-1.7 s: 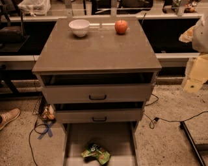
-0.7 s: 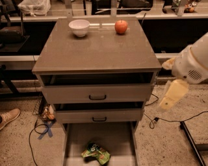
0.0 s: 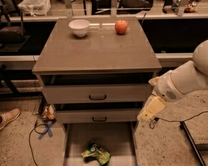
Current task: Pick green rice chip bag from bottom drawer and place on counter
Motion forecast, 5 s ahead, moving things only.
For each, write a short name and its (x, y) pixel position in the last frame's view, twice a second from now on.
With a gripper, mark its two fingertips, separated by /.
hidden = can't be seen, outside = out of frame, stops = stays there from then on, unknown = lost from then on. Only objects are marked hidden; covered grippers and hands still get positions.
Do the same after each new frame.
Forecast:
robot gripper: (141, 120)/(149, 82) (133, 134)/(142, 97) (122, 142)/(132, 107) (111, 146)/(122, 114) (102, 148)/(114, 117) (100, 154)/(110, 125) (97, 160)/(107, 132) (92, 160)/(103, 136) (90, 159)/(101, 138) (91, 156)/(99, 141) (93, 154)/(97, 144)

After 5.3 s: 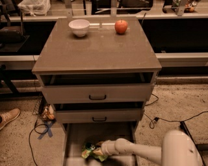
green rice chip bag: (94, 152) (98, 141) (101, 138) (102, 139) (103, 140) (106, 135) (107, 128) (115, 99) (121, 84) (129, 62) (135, 40)
robot gripper: (93, 152)/(96, 145) (99, 142)/(101, 136) (103, 141)/(104, 133) (107, 142)/(106, 134) (110, 144)/(108, 134) (115, 141)/(113, 129) (116, 134)/(114, 121) (127, 107)/(126, 93) (134, 93)/(132, 78) (141, 71)/(140, 57) (145, 47)/(145, 34)

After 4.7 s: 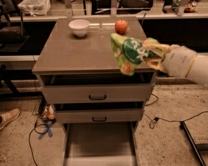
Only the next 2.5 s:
green rice chip bag: (132, 53) (137, 34) (132, 29) (124, 31) (118, 36) (119, 39)
robot gripper: (144, 61)/(142, 47) (146, 40)/(146, 28) (140, 34)/(141, 22) (130, 34)/(131, 22) (123, 37)/(124, 25) (123, 47)/(130, 10)

